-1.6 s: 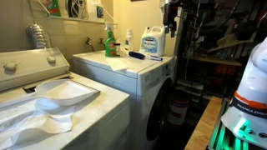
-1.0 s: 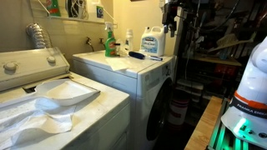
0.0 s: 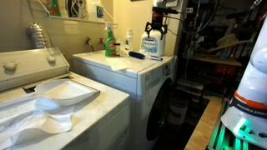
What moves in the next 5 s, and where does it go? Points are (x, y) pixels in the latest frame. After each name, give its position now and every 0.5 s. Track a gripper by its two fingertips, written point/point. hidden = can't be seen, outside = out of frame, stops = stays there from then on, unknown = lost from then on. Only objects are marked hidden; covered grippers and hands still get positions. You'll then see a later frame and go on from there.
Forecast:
gripper: (161, 40)/(149, 39) (159, 41)/(148, 40) (159, 42)/(148, 41) (157, 43)/(147, 41) (153, 48)/(143, 46) (151, 50)/(142, 48) (150, 50)/(141, 48) (149, 51)/(140, 49) (148, 51)/(142, 50) (148, 51)/(142, 50) (150, 50)/(142, 49)

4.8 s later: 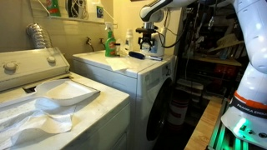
gripper: (150, 51)/(142, 49) (151, 51)/(142, 50) (152, 51)/(143, 50) (153, 50)/(144, 50) (152, 51)/(145, 51) (151, 49)/(144, 49) (148, 44)/(142, 41) (151, 43)/(146, 39) (157, 45)/(153, 40) (160, 47)/(156, 41) (159, 46)/(155, 41)

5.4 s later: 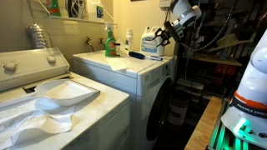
gripper: (156, 47)/(152, 41) (154, 48)/(151, 42) (152, 50)/(149, 44) (151, 53)/(148, 47) (152, 54)/(149, 48) (152, 55)/(149, 49) (152, 55)/(149, 49) (152, 55)/(149, 48) (154, 56)/(149, 47) (155, 58)/(149, 50) (159, 57)/(152, 50)

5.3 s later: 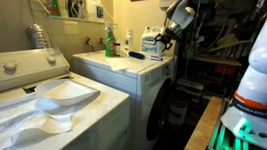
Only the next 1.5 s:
gripper: (161, 52)/(154, 46) (166, 41)/(158, 37) (170, 33)/(162, 30) (168, 34)/(160, 33)

